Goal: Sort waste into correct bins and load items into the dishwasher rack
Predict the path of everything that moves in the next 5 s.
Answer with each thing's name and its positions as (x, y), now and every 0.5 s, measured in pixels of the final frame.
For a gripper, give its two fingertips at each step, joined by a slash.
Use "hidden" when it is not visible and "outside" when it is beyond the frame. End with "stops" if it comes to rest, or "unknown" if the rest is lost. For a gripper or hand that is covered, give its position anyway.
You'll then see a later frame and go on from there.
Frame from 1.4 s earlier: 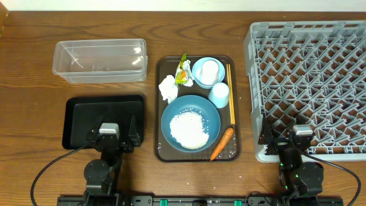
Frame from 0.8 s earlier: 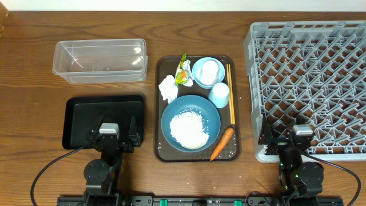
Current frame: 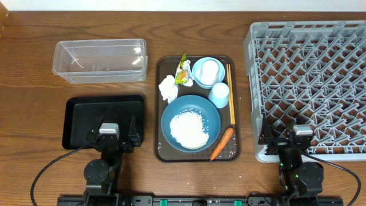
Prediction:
left gripper: (101, 117)/(134, 116) (101, 117)/(134, 116) (101, 117)/(134, 116) (101, 117)/(134, 116) (101, 117)/(134, 116) (101, 117)/(134, 116) (101, 117)/(134, 116) (101, 117)/(134, 116) (101, 117)/(134, 116) (102, 116)/(135, 116) (114, 117)/(143, 123)

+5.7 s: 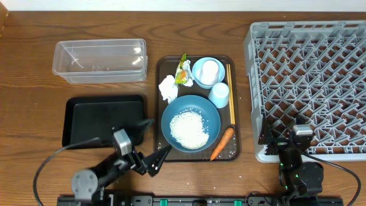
left gripper: (153, 121)/(171, 146) (154, 114)/(172, 127) (155, 113)/(173, 118) (163, 112)/(176, 115) (168, 115)/(181, 118) (174, 116)/(186, 120) (180, 119)/(192, 122) (191, 120)/(204, 125) (201, 121)/(214, 126) (208, 123)/(222, 129) (211, 127)/(225, 134)

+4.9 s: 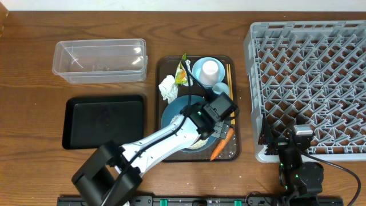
left gripper: (211, 126)/(225, 133) (213, 130)/(227, 137) (213, 131)/(227, 139) (212, 132)/(226, 139) (213, 133)/(227, 141) (211, 134)/(225, 141) (210, 134)/(223, 142) (210, 134)/(223, 142) (210, 134)/(223, 142) (209, 134)/(221, 141) (209, 134)/(219, 140)

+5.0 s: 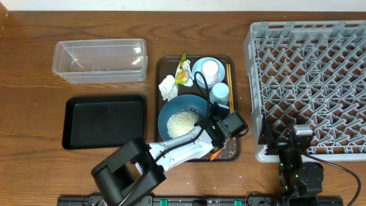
large blue bowl: (188, 123) (185, 122) (182, 122) (181, 122) (181, 122) (181, 122) (181, 122) (179, 122) (176, 124) (165, 120) (139, 106)
white rice: (186, 129) (183, 129) (181, 129) (180, 129) (180, 129) (180, 129) (180, 128) (178, 128) (175, 130) (164, 126) (138, 114)
left gripper: (209, 134)/(219, 140) (208, 133)/(215, 137) (206, 133)/(211, 135) (205, 132)/(209, 134) (205, 132)/(210, 135) (205, 132)/(210, 136) (205, 132)/(210, 135) (204, 132)/(208, 134) (201, 132)/(205, 134) (191, 125)/(195, 128) (163, 107)/(167, 109)

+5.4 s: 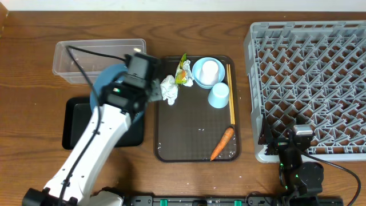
large blue bowl: (118, 96) (109, 99) (108, 101) (108, 100) (113, 100) (112, 104) (108, 105) (107, 105) (105, 106) (112, 112) (132, 116)
white rice: (117, 104) (107, 109) (103, 111) (102, 114) (101, 124) (104, 128) (105, 127) stops
left gripper: (142, 92)/(146, 93) (125, 84)/(129, 85) (116, 80)/(120, 80) (109, 76)/(113, 77) (111, 76)/(114, 76) (107, 80)/(110, 78) (99, 80)/(103, 78) (96, 81)/(100, 79) (95, 82)/(98, 80) (109, 90)/(112, 89) (144, 102)/(148, 102)

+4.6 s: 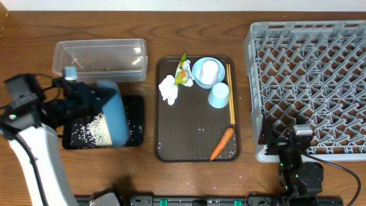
large blue bowl: (113, 113) (137, 116) (160, 117) (176, 116) (180, 116) stops
left gripper: (113, 92)/(116, 91) (152, 105)/(156, 105) (181, 113)/(185, 114) (201, 118)/(205, 119) (205, 118)/(210, 121) (207, 124)/(217, 129) (211, 135)/(225, 143) (214, 140)/(229, 148) (215, 139)/(231, 147) stops

